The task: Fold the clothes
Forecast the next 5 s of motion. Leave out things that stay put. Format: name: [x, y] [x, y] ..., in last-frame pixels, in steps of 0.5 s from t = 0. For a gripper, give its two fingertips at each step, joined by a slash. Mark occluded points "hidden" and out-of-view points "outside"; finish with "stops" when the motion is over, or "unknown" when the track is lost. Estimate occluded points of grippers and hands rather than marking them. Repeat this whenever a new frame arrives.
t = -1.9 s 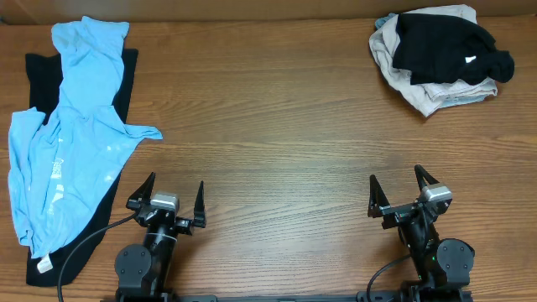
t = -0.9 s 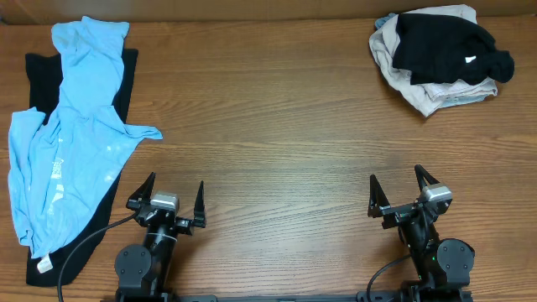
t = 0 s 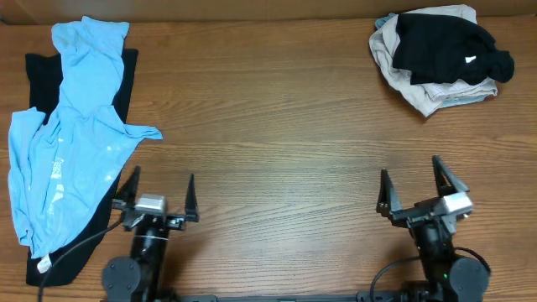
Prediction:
light blue t-shirt: [71, 141] [71, 141] [71, 141] [71, 141] [71, 141] [71, 141] [71, 141] [74, 132] [115, 100] [175, 90] [231, 98]
robot's left gripper: [138, 167]/[189, 173] [126, 140]/[180, 146] [149, 115]/[193, 123] [139, 114]/[179, 118] [139, 127]/[167, 128] [144, 137]/[158, 136] [151, 129]/[151, 129] [170, 86]/[170, 86] [229, 12]/[229, 12] outside outside
robot's right gripper: [385, 169]/[435, 156] [389, 134]/[440, 119] [360, 106]/[398, 102] [343, 119]/[373, 120] [344, 120]/[371, 121] [344, 122]/[371, 123] [346, 122]/[370, 123] [350, 120]/[370, 120] [347, 119]/[369, 120] [309, 130]/[331, 124] [276, 138]/[300, 127]

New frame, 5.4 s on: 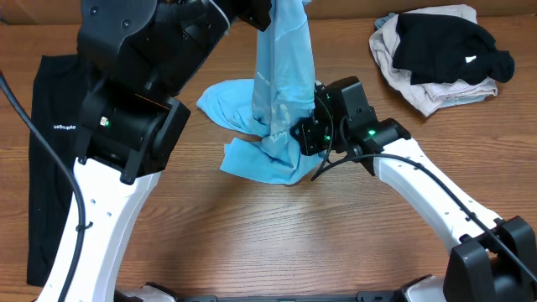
light blue t-shirt: [274, 109] [285, 84] [219, 121] [230, 127] [279, 120] [304, 136] [310, 147] stops
robot's left gripper: outside outside outside outside outside outside [188, 103]/[229, 108] [200, 154]/[228, 156] [198, 170]/[214, 170] [202, 157]/[202, 157] [167, 111]/[190, 108]
robot's right gripper: [294, 134]/[295, 133] [347, 106]/[347, 106] [371, 117]/[371, 117] [369, 122]/[369, 122] [367, 91]/[367, 91] [402, 90]/[425, 98] [391, 99]/[419, 107] stops

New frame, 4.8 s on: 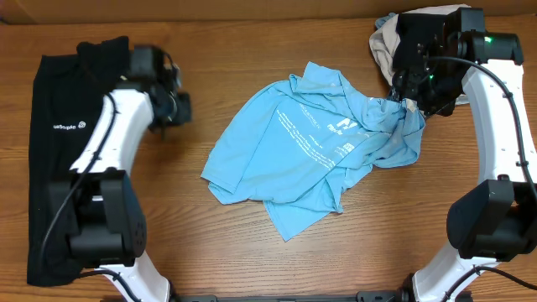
light blue t-shirt: [310, 147] [310, 147] [310, 147] [309, 146] [299, 139] [276, 121] [272, 117] stops
robot's left gripper: [179, 114]/[179, 114] [191, 146]/[215, 146] [201, 166]/[215, 167] [210, 169]/[210, 169] [171, 87]/[171, 87] [106, 48]/[151, 45] [167, 110]/[212, 115] [180, 166]/[222, 164] [195, 187]/[232, 184] [204, 181]/[228, 178] [220, 183]/[235, 181]
robot's right gripper: [388, 98]/[419, 107] [388, 96]/[419, 105] [387, 95]/[418, 105] [387, 95]/[418, 104] [387, 95]/[418, 104] [386, 96]/[418, 106] [378, 102]/[406, 111] [384, 119]/[419, 130] [370, 138]/[403, 148] [358, 147]/[390, 157] [357, 146]/[388, 155]

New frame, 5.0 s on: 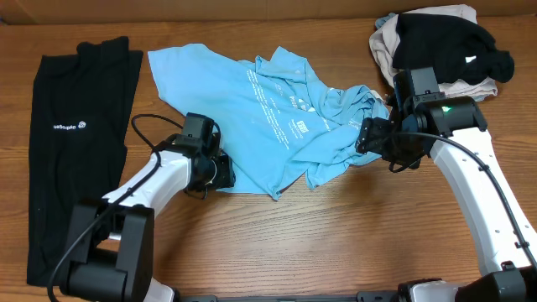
light blue t-shirt: [272, 117] [271, 120] [273, 112] [275, 110] [277, 109] [279, 109] [283, 113] [279, 112] [300, 108] [256, 200] [294, 126]
robot's left gripper: [220, 183]/[235, 181] [231, 186]/[232, 186] [214, 132]/[214, 132] [211, 121]/[211, 121] [210, 121]/[210, 121] [177, 98]/[177, 98] [160, 92]/[160, 92] [157, 89]/[158, 89] [92, 58]/[92, 58] [23, 97]/[23, 97] outside
robot's right gripper: [357, 146]/[388, 155] [357, 146]/[388, 155] [332, 163]/[359, 169] [306, 185]/[330, 184] [317, 185]/[318, 185] [368, 154]/[368, 154] [406, 149]/[406, 149] [404, 146]/[405, 146] outside outside outside

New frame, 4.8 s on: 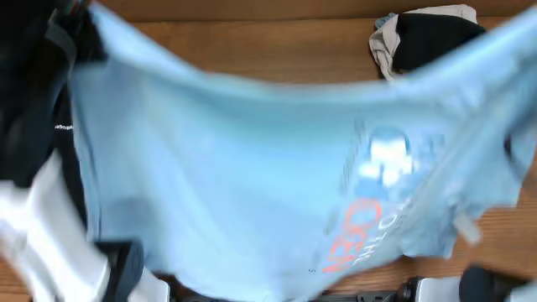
light blue t-shirt: [294, 168] [294, 63] [290, 21] [287, 62] [284, 94] [280, 134] stops
robot's left gripper: outside outside outside [150, 58]/[150, 58] [138, 124]/[138, 124] [127, 177]/[127, 177] [132, 185]/[133, 185] [136, 171]/[136, 170] [138, 157]/[138, 157] [118, 161]/[156, 143] [134, 140]/[175, 125]
robot's right gripper: outside outside outside [433, 53]/[433, 53] [454, 116]/[454, 116] [457, 181]/[457, 182] [440, 166]/[441, 166] [413, 138]/[413, 138] [403, 131]/[403, 131] [385, 126]/[416, 137] [370, 118]/[403, 127]

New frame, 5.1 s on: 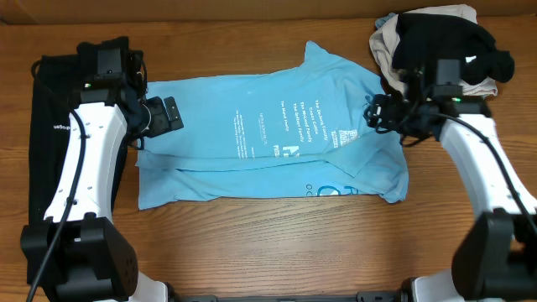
light blue t-shirt: [277, 135] [280, 138] [283, 142] [290, 149] stops
robot's left gripper: [136, 137]/[176, 122] [136, 131]/[175, 116] [132, 132]/[172, 118] [123, 127]/[165, 118] [117, 58]/[164, 57] [144, 68]/[181, 69] [155, 77]/[184, 77] [159, 81]/[178, 80] [169, 83]/[169, 83] [167, 97]/[168, 97] [167, 100]/[167, 100]
robot's right gripper: [364, 113]/[397, 121] [355, 125]/[386, 131] [365, 155]/[398, 166] [371, 171]/[408, 186] [384, 73]/[427, 83] [351, 62]/[394, 64] [350, 65]/[392, 66] [349, 66]/[390, 67] [351, 55]/[386, 55] [342, 59]/[372, 58] [347, 75]/[375, 75]

